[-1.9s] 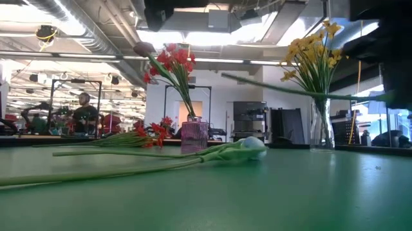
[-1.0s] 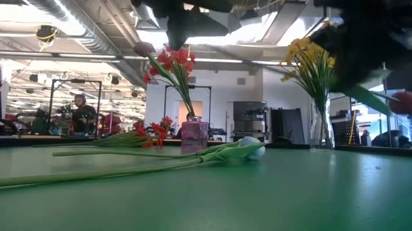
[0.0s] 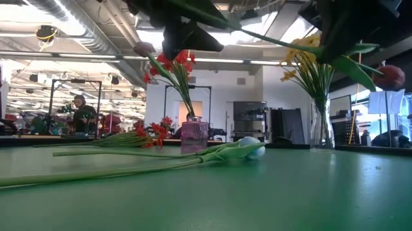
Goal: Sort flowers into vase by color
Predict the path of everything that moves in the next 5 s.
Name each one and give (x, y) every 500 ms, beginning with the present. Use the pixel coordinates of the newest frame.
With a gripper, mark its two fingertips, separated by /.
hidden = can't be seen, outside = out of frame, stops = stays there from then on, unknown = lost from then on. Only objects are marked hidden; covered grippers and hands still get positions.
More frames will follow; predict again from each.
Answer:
red tulip: (310, 49) (308, 52) (308, 53) (308, 54) (312, 58) (301, 65) hidden hidden hidden hidden hidden
robot's left gripper: (224, 47)/(228, 26) (219, 38)/(220, 9) (218, 43)/(220, 20) (213, 41)/(213, 40) (212, 45)/(212, 45) (214, 55)/(214, 55) (222, 24)/(222, 24) outside outside outside outside
robot's right gripper: (324, 62)/(322, 63) (323, 65)/(321, 65) (323, 64)/(321, 65) (322, 64)/(320, 64) (338, 60)/(331, 61) (359, 16)/(328, 31) outside outside outside outside outside

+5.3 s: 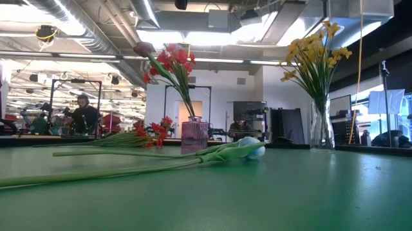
red tulip: hidden (264, 8) (262, 21) (252, 27) (237, 23) (200, 30) (183, 28) (185, 31) (186, 33) (193, 33) (183, 19)
robot's left gripper: outside outside (217, 23)/(223, 6) outside outside outside outside outside outside outside outside

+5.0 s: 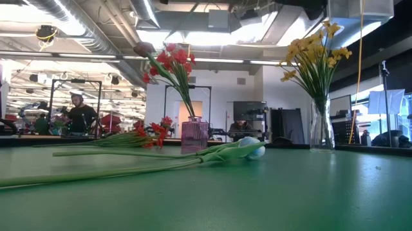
red tulip: (183, 19) (187, 27) (190, 29) (206, 41) (214, 41) (210, 40) (202, 48) (199, 55) (201, 54) stops
dark red tulip: (169, 81) (169, 81) (169, 81) (171, 84) (174, 87) stops
bunch of small red flowers: (178, 80) (178, 80) (178, 80) (181, 81) (184, 83) stops
robot's left gripper: outside (193, 0)/(193, 0) (193, 19)/(193, 19) (214, 38)/(214, 38) (217, 44)/(217, 44) (215, 17)/(215, 17) (206, 44)/(206, 44) (201, 56)/(201, 56) (205, 52)/(205, 52) (209, 52)/(209, 52) (208, 56)/(208, 56)
robot's right gripper: outside outside outside outside/(288, 1) outside/(288, 16) outside/(287, 17) outside/(287, 17) outside/(288, 17) (300, 8)/(287, 28) (303, 7)/(288, 28) (303, 8)/(289, 28)

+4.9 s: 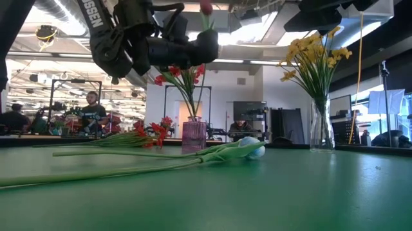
red tulip: (204, 55) (201, 61) (202, 60) (200, 74) (200, 84) (203, 86) (205, 88) stops
bunch of small red flowers: (185, 83) (185, 83) (187, 83) (194, 81) (198, 80) stops
pink ribbed glass vase: (194, 136) (194, 136) (193, 136) (186, 136) stops
robot's left gripper: (208, 55)/(208, 55) (205, 62)/(205, 62) (209, 63)/(209, 63) (203, 77)/(203, 77) (202, 81)/(202, 81) (196, 78)/(204, 78) (185, 55)/(199, 54) (163, 10)/(175, 5) (163, 91)/(166, 79) (184, 129)/(190, 120) (194, 155)/(204, 159)
robot's right gripper: (303, 7)/(288, 28) (304, 8)/(289, 29) (304, 8)/(289, 29) (305, 11)/(290, 31) (305, 11)/(290, 31) (305, 11)/(290, 31) (305, 11)/(290, 31) (304, 10)/(291, 32) (307, 8)/(292, 32) (308, 12)/(293, 34) (309, 15)/(294, 36)

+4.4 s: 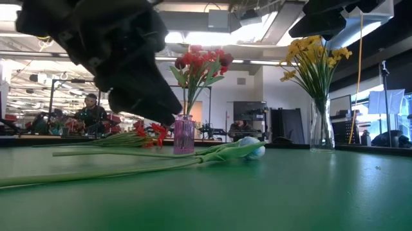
white tulip: (164, 166) (162, 164) (160, 163) (157, 132) (153, 82) (149, 32) hidden hidden hidden (202, 6) (210, 8)
robot's left gripper: (176, 124)/(182, 114) (199, 150)/(207, 151) (189, 162)/(199, 165) (182, 167)/(183, 168) (201, 107)/(201, 107) outside outside outside outside outside outside
robot's right gripper: (307, 11)/(293, 34) (309, 15)/(294, 36) (306, 16)/(292, 36) (306, 13)/(293, 34) outside outside outside outside outside outside outside

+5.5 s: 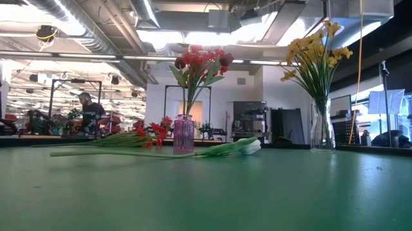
white tulip: (230, 12) (281, 22) (312, 29) (325, 34) (328, 37) (329, 41) (329, 46) (327, 51) (327, 55) (329, 59) (332, 63)
robot's right gripper: outside outside outside outside outside outside (322, 20)/(322, 20) (325, 35)/(325, 35) (323, 34)/(323, 34) (328, 48)/(328, 48) (330, 54)/(331, 55)

